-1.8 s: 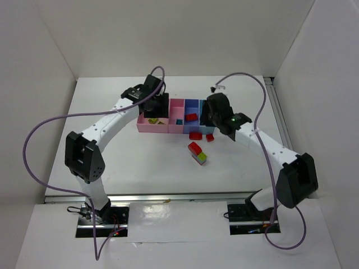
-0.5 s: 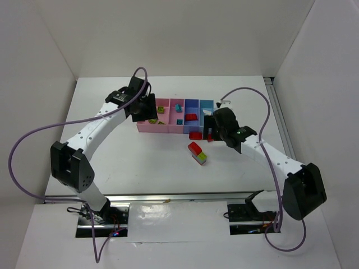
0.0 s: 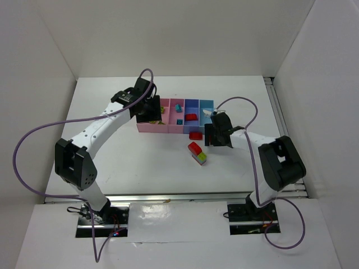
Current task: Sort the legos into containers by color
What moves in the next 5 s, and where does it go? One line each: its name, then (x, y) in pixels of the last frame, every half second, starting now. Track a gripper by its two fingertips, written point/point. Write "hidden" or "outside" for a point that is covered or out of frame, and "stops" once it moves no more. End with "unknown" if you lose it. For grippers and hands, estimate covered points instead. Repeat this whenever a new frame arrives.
large rounded red brick: (195, 148) (195, 148) (195, 148) (195, 148) (195, 148) (195, 148) (195, 148) (194, 147) (199, 124) (193, 124) (191, 123)
lime green brick: (202, 156) (202, 156) (202, 156) (202, 156) (202, 156) (202, 156) (201, 157) (201, 155) (202, 135) (196, 137) (194, 136)
long teal brick: (198, 159) (198, 159) (198, 159) (198, 159) (198, 159) (198, 159) (198, 159) (197, 158) (195, 135) (189, 135) (187, 134)
long red brick: (197, 160) (197, 160) (197, 160) (197, 160) (197, 160) (197, 160) (197, 161) (197, 159) (192, 136) (185, 137) (183, 136)
robot's left gripper: (149, 121)/(160, 119) (150, 121)/(162, 119) (153, 118)/(164, 117) (150, 119)/(162, 117) (150, 118)/(162, 117) (147, 114)/(159, 113) (146, 112)/(158, 112) (146, 112)/(158, 112) (165, 109)/(177, 112) (179, 134)/(184, 135) (182, 137)/(186, 138)
robot's right gripper: (207, 143)/(221, 143) (208, 138)/(214, 137) (209, 123)/(216, 123) (189, 109)/(196, 108) (194, 114)/(204, 113) (189, 145)/(201, 139) (192, 153)/(200, 149) (194, 150)/(199, 146) (199, 124)/(203, 124) (195, 126)/(197, 126) (193, 125)/(194, 125)

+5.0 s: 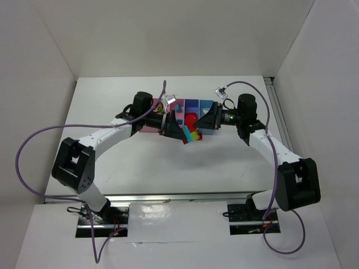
large rounded red brick: (191, 123) (188, 123) (188, 119) (194, 103) (194, 110) (191, 110) (191, 112) hidden hidden hidden hidden
lime green brick: (195, 136) (192, 136) (188, 134) (176, 129) (172, 123) (171, 121) (172, 118) (172, 116) (171, 116) (172, 117) hidden
long teal brick: (187, 134) (185, 134) (181, 133) (170, 129) (167, 123) (166, 120) (166, 118) (166, 116) (165, 116) (163, 118) (145, 118)
long red brick: (183, 136) (180, 137) (176, 136) (166, 131) (162, 126) (162, 124) (162, 122) (162, 120) (161, 120) (158, 122) (141, 123)
robot's left gripper: (182, 137)/(186, 138) (185, 134)/(187, 135) (183, 135)/(184, 135) (169, 131)/(171, 130) (164, 124)/(167, 123) (164, 122)/(167, 122) (165, 117)/(167, 117) (166, 117)/(167, 117) (166, 117)/(167, 118) (163, 119)/(164, 119) (137, 121)/(140, 120)
robot's right gripper: (193, 124)/(194, 125) (189, 125)/(190, 125) (189, 124)/(190, 124) (193, 101)/(197, 102) (192, 112)/(198, 113) (189, 111)/(196, 112) (178, 115)/(181, 114) (170, 121)/(170, 120) (169, 119)/(169, 118) (171, 117)/(172, 117) (157, 102)/(162, 103)

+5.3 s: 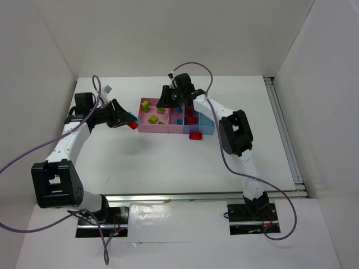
long teal brick: (135, 118) (139, 119) (149, 117) (161, 116) (163, 117) (163, 117) (164, 117) (164, 118) (168, 113) (175, 106) (176, 109)
long red brick: (131, 123) (136, 125) (145, 121) (157, 120) (159, 121) (159, 121) (160, 121) (160, 122) (158, 121) (153, 120) (150, 115)
robot's left gripper: (132, 121)/(135, 119) (138, 123)/(141, 121) (147, 121)/(149, 119) (162, 117)/(163, 117) (164, 119)/(164, 118) (164, 119)/(165, 118) (160, 118)/(162, 117) (158, 119)/(160, 118) (158, 118)/(159, 118) (150, 119)/(151, 118) (145, 114)/(147, 113)
robot's right gripper: (157, 107)/(162, 107) (157, 110)/(168, 110) (163, 112)/(170, 111) (165, 120)/(167, 119) (164, 123)/(164, 122) (165, 125)/(165, 124) (165, 126)/(165, 126) (166, 125)/(166, 125) (167, 124)/(167, 124) (173, 112)/(176, 113) (175, 112)/(179, 113)

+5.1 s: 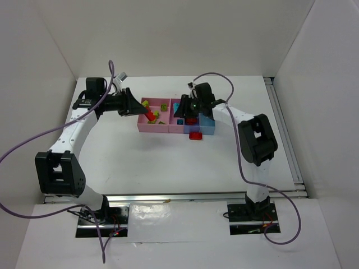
long red brick: (149, 114) (168, 109) (186, 107) (192, 110) stops
curved red brick: (195, 136) (195, 136) (195, 136) (195, 136) (195, 136) (195, 136) (194, 130) (193, 124) (192, 118) stops
robot's left gripper: (144, 112)/(147, 111) (157, 103)/(160, 102) (183, 105)/(187, 104) (185, 107)/(196, 106) (173, 98)/(185, 98) (152, 107)/(165, 106) (149, 106)/(162, 105) (150, 107)/(162, 106) (140, 106)/(153, 103) (139, 109)/(152, 106) (140, 109)/(153, 106)
robot's right gripper: (174, 116)/(180, 116) (179, 107)/(190, 108) (227, 98)/(238, 102) (225, 108)/(235, 111) (204, 125)/(217, 126) (190, 140)/(206, 141) (187, 139)/(204, 139) (188, 138)/(201, 138) (186, 108)/(199, 109) (183, 112)/(198, 113) (217, 91)/(236, 98)

